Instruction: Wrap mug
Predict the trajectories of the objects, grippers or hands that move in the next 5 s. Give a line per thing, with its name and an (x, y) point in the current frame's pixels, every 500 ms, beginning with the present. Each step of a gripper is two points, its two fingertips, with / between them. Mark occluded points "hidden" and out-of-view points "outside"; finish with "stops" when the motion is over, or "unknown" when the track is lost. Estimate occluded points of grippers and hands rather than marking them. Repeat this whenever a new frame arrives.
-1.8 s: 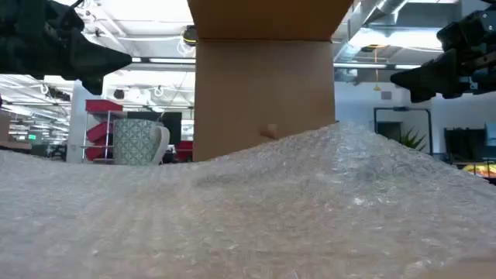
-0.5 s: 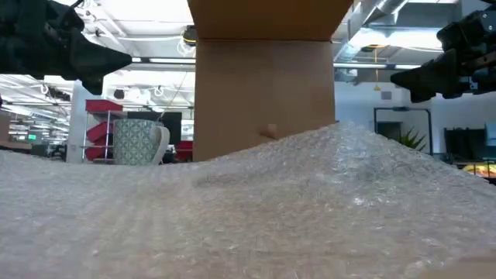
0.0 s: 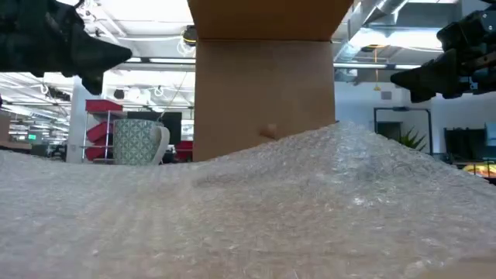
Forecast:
bubble wrap sheet: (267, 200) (267, 200) (267, 200) (267, 200) (267, 200) (267, 200) (267, 200) (272, 200) (267, 189) (251, 125) (253, 94)
left gripper: (131, 52)/(131, 55) (129, 36)/(129, 38) (131, 12)/(131, 15) (130, 38)/(133, 36) (118, 38)/(122, 36) (100, 32)/(105, 31) (89, 81)/(95, 79) (70, 149)/(82, 148) (69, 137)/(94, 137) (111, 89)/(139, 89) outside
right gripper: (391, 78)/(391, 80) (384, 81)/(384, 84) (382, 79)/(382, 82) (391, 32)/(391, 35) (395, 22)/(396, 26) (399, 20)/(402, 23) (395, 28)/(400, 31) (390, 33)/(394, 35) (390, 32)/(394, 34) (390, 33)/(394, 36) (388, 45)/(393, 47)

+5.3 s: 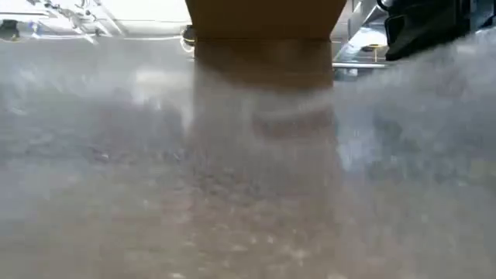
patterned mug: hidden (138, 143) (136, 142) (132, 141) (127, 139) (128, 140) (134, 141) (140, 143) stops
bubble wrap sheet: (248, 159) (238, 204) (236, 212) (236, 212) (234, 213) (231, 209) (228, 202) (225, 195) (229, 199) (233, 204) (237, 207)
cardboard box: (264, 97) (264, 99) (262, 102) (258, 104) (257, 105) (256, 105) stops
left gripper: outside (96, 84)/(102, 82) (69, 95)/(94, 107) (50, 120)/(83, 129) (52, 140)/(79, 139) (65, 130)/(87, 126) (82, 101)/(104, 99) (99, 71)/(120, 72) (79, 88)/(95, 89) (59, 105)/(70, 105) (48, 116)/(54, 116)
right gripper: (387, 57)/(391, 58) (389, 59)/(393, 60) (389, 59)/(394, 60) (389, 59)/(394, 60) (389, 59)/(394, 60) (389, 59)/(394, 60) (389, 59)/(394, 60) (389, 59)/(394, 60) (402, 105)/(411, 106) (414, 152)/(428, 152) (426, 187)/(443, 186)

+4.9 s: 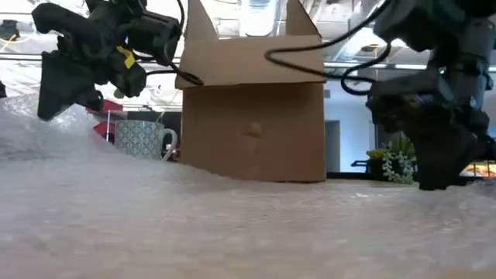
patterned mug: (141, 143) (141, 143) (141, 143) (141, 143) (141, 143) (141, 143) (136, 135) (120, 92) (55, 23) (151, 24) (237, 88)
bubble wrap sheet: (236, 207) (241, 209) (245, 211) stops
left gripper: (43, 119)/(50, 119) (68, 106)/(73, 106) (83, 98)/(91, 98) (82, 95)/(100, 98) (107, 81)/(125, 85) (124, 123)/(136, 126) (118, 137)/(124, 135) (119, 100)/(124, 96) outside (178, 0)/(181, 0) (245, 69)/(241, 66)
right gripper: (424, 189)/(442, 188) (435, 178)/(448, 178) (431, 133)/(440, 134) (405, 39)/(413, 40) outside outside outside outside outside outside outside

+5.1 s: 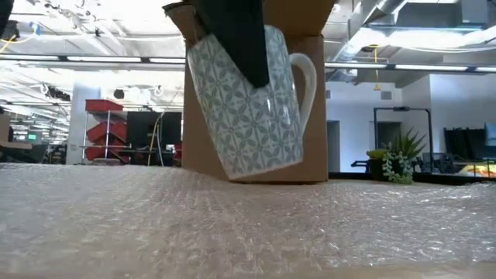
patterned mug: (251, 104) (254, 117) (257, 131) (267, 131) (268, 133) (257, 132) (257, 132) (257, 132) (257, 132) (253, 132) (250, 119)
left gripper: (261, 86)/(257, 82) (260, 105)/(256, 101) (259, 125)/(255, 119) (253, 121)/(248, 112) (218, 75)/(216, 72) (163, 40)/(168, 37) outside outside outside outside outside
right gripper: outside outside outside outside outside outside (381, 76)/(389, 77) (351, 88)/(358, 89) (331, 108)/(338, 108) (310, 129)/(319, 127) (298, 115)/(307, 112)

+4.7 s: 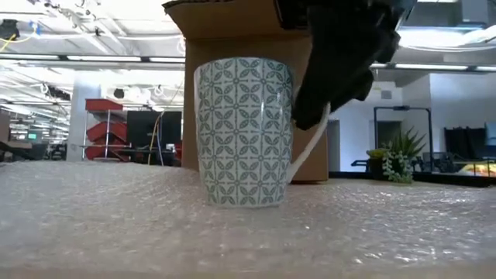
patterned mug: (250, 132) (251, 111) (254, 89) (256, 71) (256, 72) (255, 79) (254, 87) (254, 96) (277, 132) (274, 123) (270, 120)
bubble wrap sheet: (243, 211) (243, 208) (243, 208) (243, 208) (243, 208) (237, 202) (230, 195) (222, 188) (233, 155) (232, 174) (226, 195)
right gripper: (301, 127)/(308, 124) (297, 107)/(305, 104) (302, 87)/(311, 84) (306, 71)/(314, 68) (305, 72)/(313, 70) (301, 78)/(310, 75) (296, 85)/(305, 82) (292, 92)/(301, 89) (319, 116)/(328, 112) (316, 111)/(325, 108) (312, 112)/(321, 109)

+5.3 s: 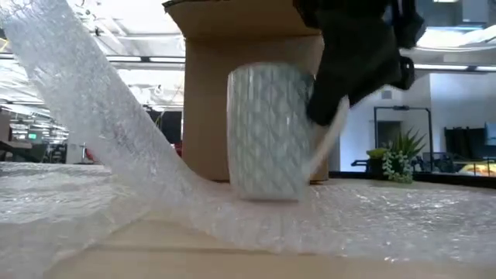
patterned mug: (275, 133) (269, 133) (267, 134) stops
bubble wrap sheet: (221, 198) (213, 198) (213, 198) (205, 188) (205, 186) (206, 191) (209, 198) (215, 202) (221, 206) (224, 202) (228, 201)
left gripper: outside outside outside outside outside outside outside outside outside (36, 50)/(44, 36) (75, 47)/(87, 23)
right gripper: (317, 123)/(326, 120) (316, 134)/(325, 131) (302, 97)/(318, 118) (329, 33)/(336, 35) outside outside outside outside outside outside outside

